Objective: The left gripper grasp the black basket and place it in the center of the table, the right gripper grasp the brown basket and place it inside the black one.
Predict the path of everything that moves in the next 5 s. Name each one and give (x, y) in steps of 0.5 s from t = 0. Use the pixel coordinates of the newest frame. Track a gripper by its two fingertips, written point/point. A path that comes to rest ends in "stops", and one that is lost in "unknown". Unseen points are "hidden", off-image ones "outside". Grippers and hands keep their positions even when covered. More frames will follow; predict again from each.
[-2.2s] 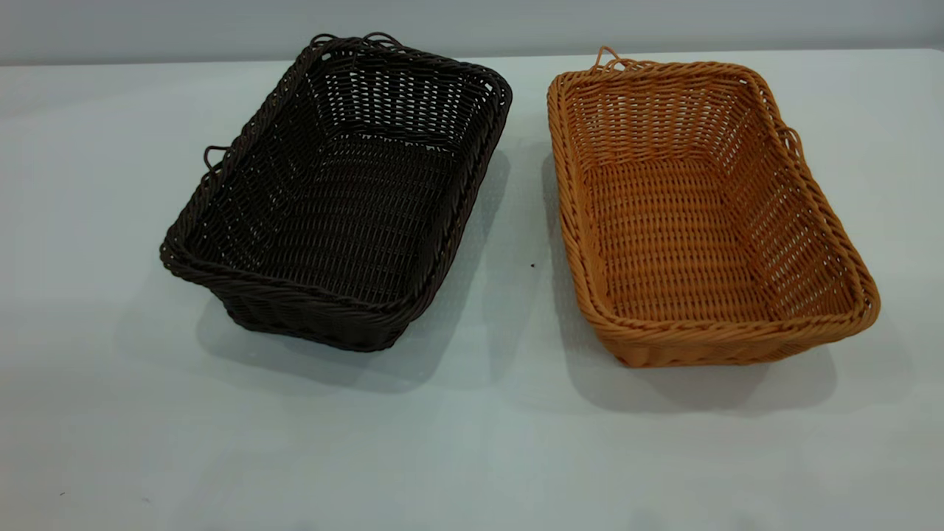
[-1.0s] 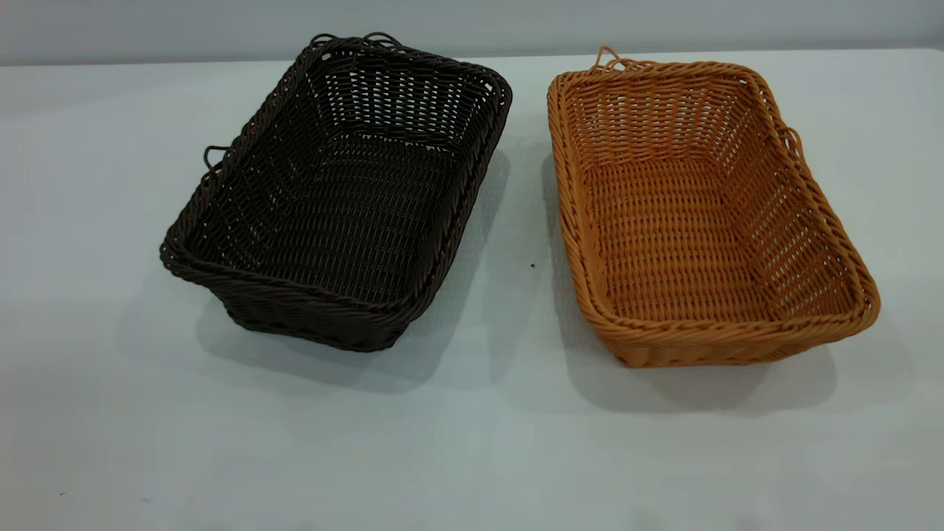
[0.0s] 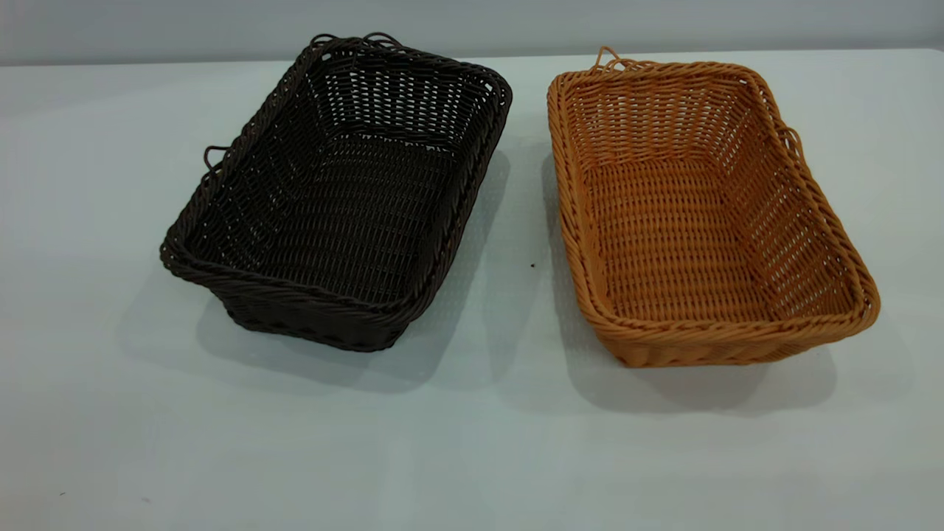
robot's left gripper: outside outside outside outside outside outside outside outside outside outside/(37, 30) (163, 109)/(217, 110)
robot's right gripper: outside outside outside outside outside outside outside (724, 228)/(806, 289) (598, 286)/(648, 360) (651, 313)/(684, 382) (653, 335)/(687, 403)

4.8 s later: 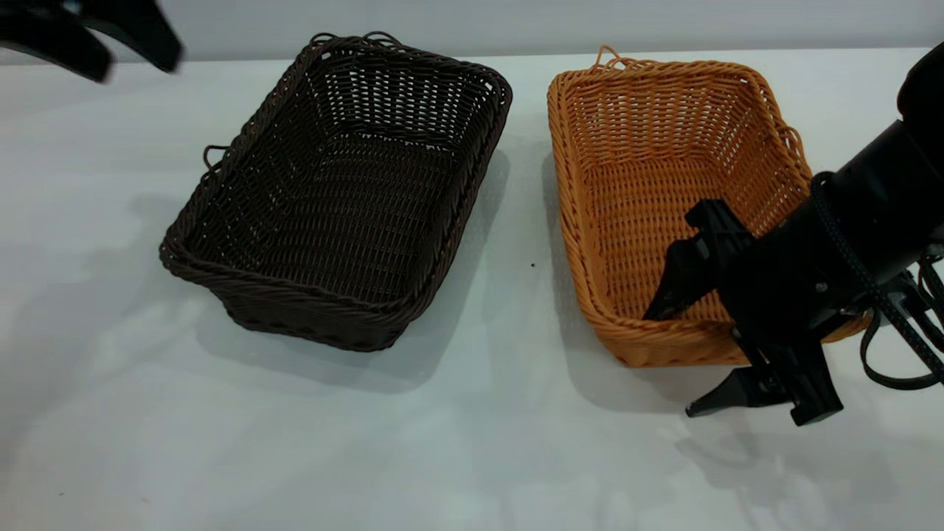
black wicker basket: (339, 195) (339, 195) (337, 195) (325, 200) (338, 211) (394, 232) (411, 239) (427, 228) (431, 222) stops
brown wicker basket: (705, 214) (705, 214) (700, 210) (682, 162) (705, 15) (708, 3) (711, 3) hidden hidden (585, 35) (415, 135)
robot's left gripper: (118, 71)/(172, 65) (197, 157)/(248, 161) (254, 193)/(285, 197) (243, 184)/(250, 187) (310, 155)/(312, 161) (413, 162)/(412, 170) (431, 159)/(431, 180) (450, 134)/(451, 172) outside/(450, 5) outside outside
robot's right gripper: (654, 336)/(688, 404) (654, 332)/(687, 400) (669, 338)/(695, 393) (711, 274)/(714, 281) (784, 50)/(788, 57) outside outside/(800, 2) outside outside (709, 35)/(717, 41) (596, 176)/(605, 180)

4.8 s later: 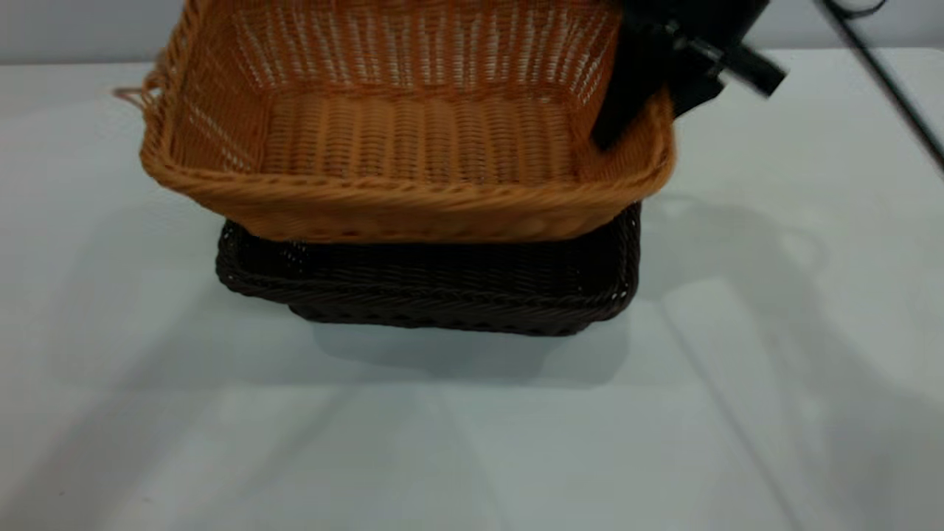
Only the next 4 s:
brown wicker basket: (410, 112) (423, 170) (428, 177) stops
robot's right gripper: (602, 141)/(611, 145) (589, 189)/(610, 199) (585, 165)/(646, 187) outside outside outside outside outside outside

